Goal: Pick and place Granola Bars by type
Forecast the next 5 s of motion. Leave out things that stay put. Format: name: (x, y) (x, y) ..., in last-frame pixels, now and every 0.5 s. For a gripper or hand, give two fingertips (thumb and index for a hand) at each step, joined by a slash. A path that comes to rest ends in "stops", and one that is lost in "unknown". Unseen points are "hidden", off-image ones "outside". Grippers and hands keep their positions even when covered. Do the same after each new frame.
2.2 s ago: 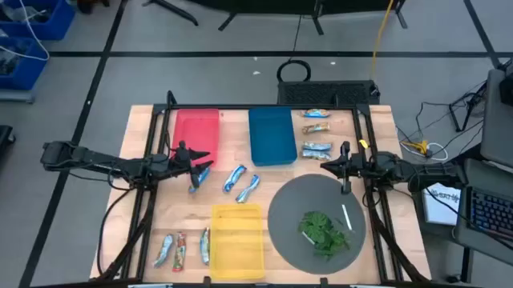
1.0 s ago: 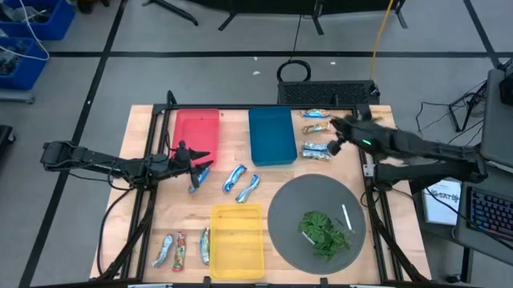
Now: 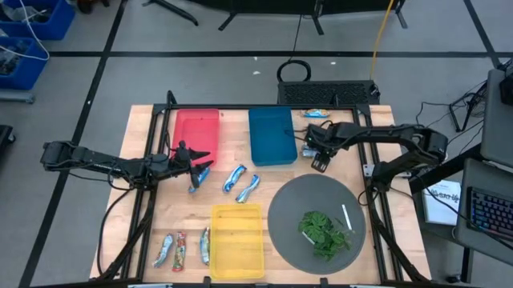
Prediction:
silver granola bar: (316, 155) (316, 155) (317, 154) (295, 140) (286, 136) (278, 132) (271, 129) stops
silver and blue granola bar: (317, 146) (317, 146) (317, 146) (317, 146) (317, 146) (317, 146) (317, 146) (317, 146) (317, 146) (311, 141) (303, 135)
robot's right gripper: (321, 157)/(324, 151) (320, 158)/(323, 153) (319, 157)/(319, 157) (296, 137)/(296, 137) (277, 127)/(277, 127) (275, 122)/(275, 122) (293, 130)/(295, 121) (322, 144)/(326, 137) (319, 148)/(323, 142) (318, 148)/(322, 142) (317, 149)/(317, 149)

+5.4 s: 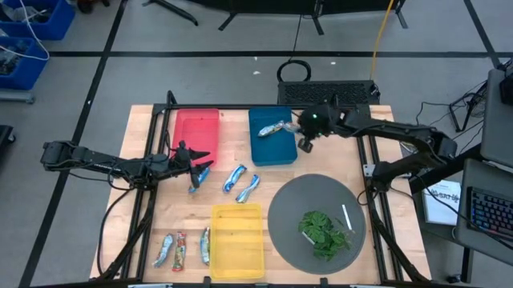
silver and blue granola bar: (297, 130) (273, 142) stops
robot's right gripper: (299, 129)/(299, 129) (276, 143)/(276, 143) (275, 142)/(276, 139) (305, 119)/(308, 113) (318, 129)/(321, 124) (310, 132)/(313, 126) (311, 134)/(313, 129) (312, 125)/(315, 120) (311, 127)/(313, 123) (310, 126)/(310, 126) (315, 124)/(317, 120)

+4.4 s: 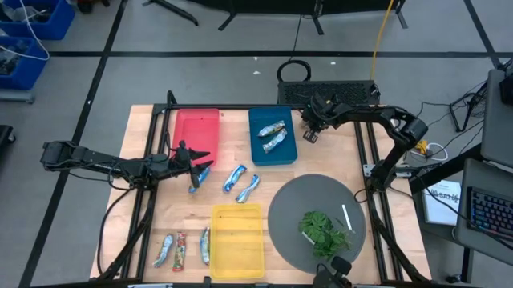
brown granola bar: (314, 126) (312, 125) (311, 125) (303, 129) (293, 134) (283, 140) (274, 152) stops
robot's right gripper: (311, 125)/(311, 125) (313, 122)/(315, 120) (312, 127)/(317, 120) (312, 123)/(313, 122) (306, 118)/(306, 118) (283, 138)/(283, 138) (274, 150)/(274, 149) (308, 117)/(314, 111) (329, 110)/(336, 107) (326, 115)/(333, 113) (321, 117)/(327, 115)

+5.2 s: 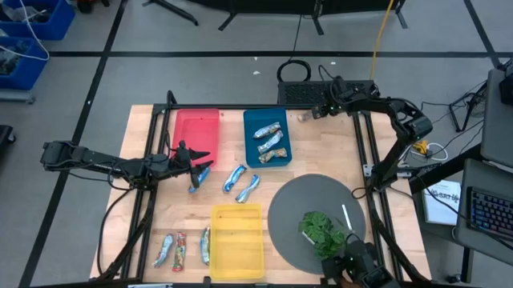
blue and orange granola bar: (311, 114) (305, 117) (301, 120) (304, 123) (305, 125) (305, 126) hidden (308, 123) hidden (272, 144) (272, 146)
operator's hand: (339, 278)/(375, 263) outside outside outside outside (297, 275)/(338, 276) (289, 272)/(326, 274) (289, 267)/(323, 275) outside outside outside
robot's right gripper: (319, 111)/(326, 109) (319, 111)/(319, 110) (311, 114)/(311, 114) (307, 108)/(307, 108) (311, 122)/(314, 118) (308, 127)/(308, 119) (302, 134)/(302, 127) (296, 126)/(296, 124) (295, 114)/(295, 114) (278, 123)/(278, 123) (271, 148)/(271, 147)

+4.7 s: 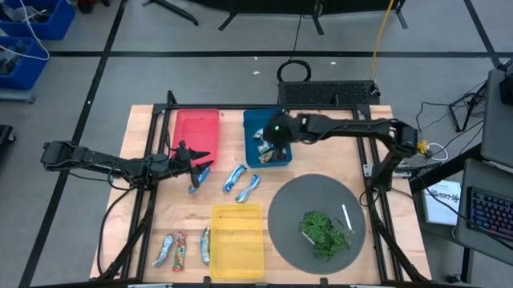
blue granola bar: (199, 179) (199, 179) (199, 179) (199, 179) (199, 179) (199, 179) (199, 179) (199, 179) (199, 170) (200, 158) (200, 146)
robot's left gripper: (210, 153)/(214, 161) (211, 153)/(214, 161) (211, 153)/(214, 161) (211, 153)/(214, 161) (210, 153)/(214, 161) (211, 153)/(214, 161) (212, 169)/(214, 175) (185, 182)/(192, 187) (189, 187)/(196, 191) (200, 193)/(200, 194) (190, 158)/(191, 158)
robot's right gripper: (270, 138)/(270, 138) (269, 150)/(269, 146) (271, 150)/(273, 143) (313, 143)/(316, 137) (321, 148)/(324, 142) (319, 154)/(321, 148) stops

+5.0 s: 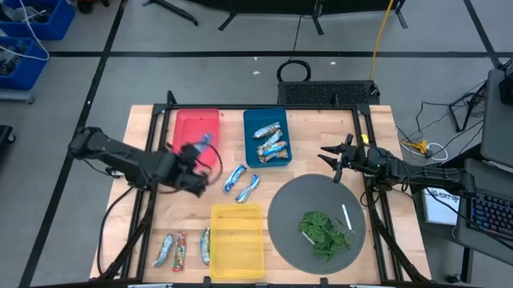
blue granola bar: (200, 146) (193, 139) (189, 135) hidden (201, 142) stops
blue granola bar: (234, 178) (234, 178) (234, 178) (234, 178) (234, 178) (234, 178) (230, 172) (198, 142) (190, 142) stops
robot's left gripper: (190, 158)/(191, 158) (191, 144)/(191, 144) (187, 143)/(191, 145) (213, 154)/(217, 162) (231, 171)/(236, 179) (235, 168)/(240, 176) (236, 169)/(236, 169) (199, 129)/(199, 129) (190, 135)/(193, 136) (213, 140)/(217, 146) (238, 173)/(242, 181)

